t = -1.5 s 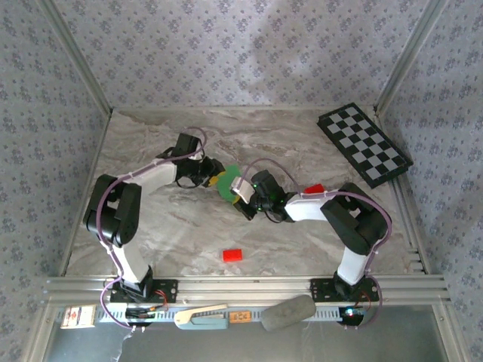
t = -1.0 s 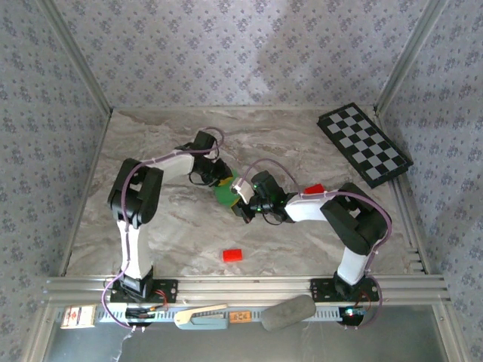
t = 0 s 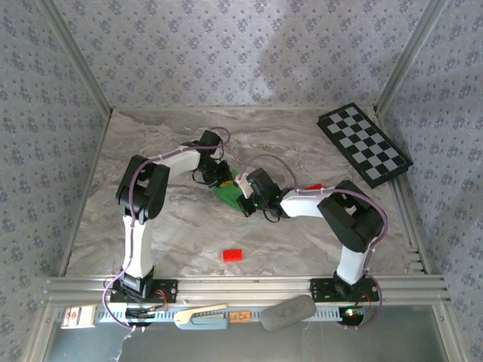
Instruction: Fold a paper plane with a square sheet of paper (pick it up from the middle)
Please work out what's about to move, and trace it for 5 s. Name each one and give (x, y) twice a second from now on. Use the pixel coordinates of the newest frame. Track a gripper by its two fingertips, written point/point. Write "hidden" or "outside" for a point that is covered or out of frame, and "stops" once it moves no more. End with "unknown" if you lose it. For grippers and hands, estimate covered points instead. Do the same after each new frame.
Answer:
robot's left gripper: (228, 184)/(231, 183) (229, 184)/(231, 183) (230, 184)/(232, 183) (230, 184)/(232, 183) (230, 184)/(232, 183) (222, 171)/(225, 169) (217, 189)/(219, 185) (227, 191)/(228, 189) (229, 198)/(231, 196) (228, 201)/(229, 199) (227, 202)/(228, 201)

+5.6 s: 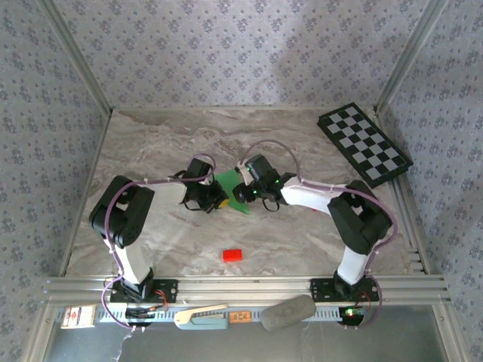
robot's right gripper: (237, 193)/(246, 189) (239, 197)/(242, 197) (236, 206)/(239, 205) (237, 208)/(239, 208) (240, 213)/(243, 212) (248, 217)/(250, 217) (239, 208)/(241, 207) (240, 208)/(241, 208) (240, 208)/(241, 208) (240, 208)/(242, 208) (240, 204)/(241, 204)

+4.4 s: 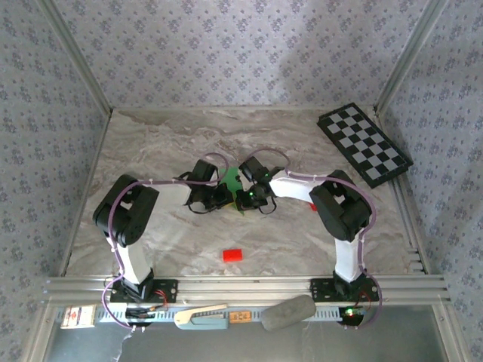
green paper sheet: (234, 186) (227, 183) (220, 180) (224, 184) (228, 187) (229, 186) (225, 186) stops
robot's left gripper: (231, 202)/(232, 202) (224, 197)/(225, 197) (205, 186)/(205, 185) (223, 197)/(224, 197) (225, 199)/(226, 199) (227, 197)/(228, 196) (227, 199)/(228, 198) (216, 195)/(218, 194) (204, 191)/(206, 190) (194, 179)/(203, 172) (203, 188)/(211, 180)
robot's right gripper: (240, 208)/(241, 208) (240, 205)/(241, 205) (240, 204)/(241, 204) (242, 192)/(244, 192) (236, 205)/(238, 205) (237, 206)/(238, 205) (237, 205)/(239, 205) (236, 202)/(237, 202) (236, 202)/(237, 202) (232, 189)/(239, 189) (230, 193)/(236, 193)

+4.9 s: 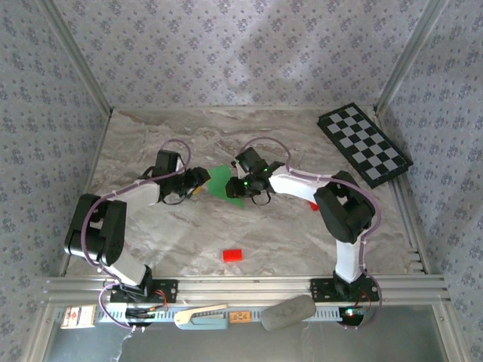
robot's left gripper: (201, 187)/(209, 178) (210, 192)/(215, 187) (210, 196)/(215, 190) (213, 192)/(217, 187) (212, 195)/(216, 191) (213, 193)/(217, 189) (210, 195)/(214, 192) (212, 193)/(215, 190) (215, 191)/(218, 189) (216, 190)/(219, 187) (216, 187)/(217, 187)

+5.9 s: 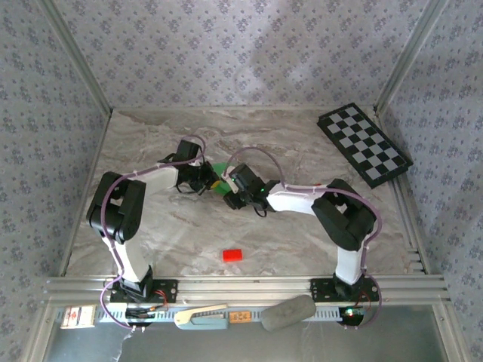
robot's left gripper: (218, 182)/(219, 182) (218, 184)/(218, 184) (217, 184)/(218, 184) (217, 184)/(218, 184) (216, 186)/(218, 184) (204, 179)/(209, 173) (215, 187)/(217, 183) (216, 193)/(219, 189) stops
robot's right gripper: (230, 197)/(239, 189) (232, 198)/(239, 192) (234, 197)/(239, 193) (233, 197)/(238, 193) (233, 198)/(235, 196) stops

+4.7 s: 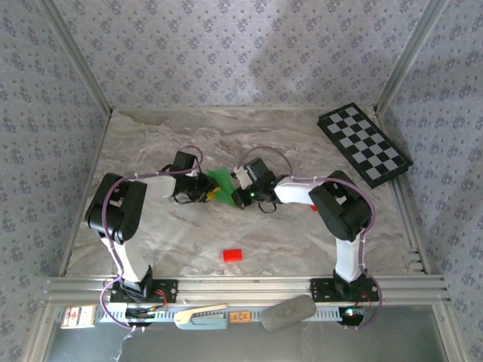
robot's left gripper: (215, 194)/(219, 189) (214, 195)/(218, 190) (215, 185)/(219, 181) (225, 185)/(226, 183) (228, 185)/(229, 184) (227, 187)/(228, 186) (226, 183)/(227, 181) (227, 186)/(228, 185) stops

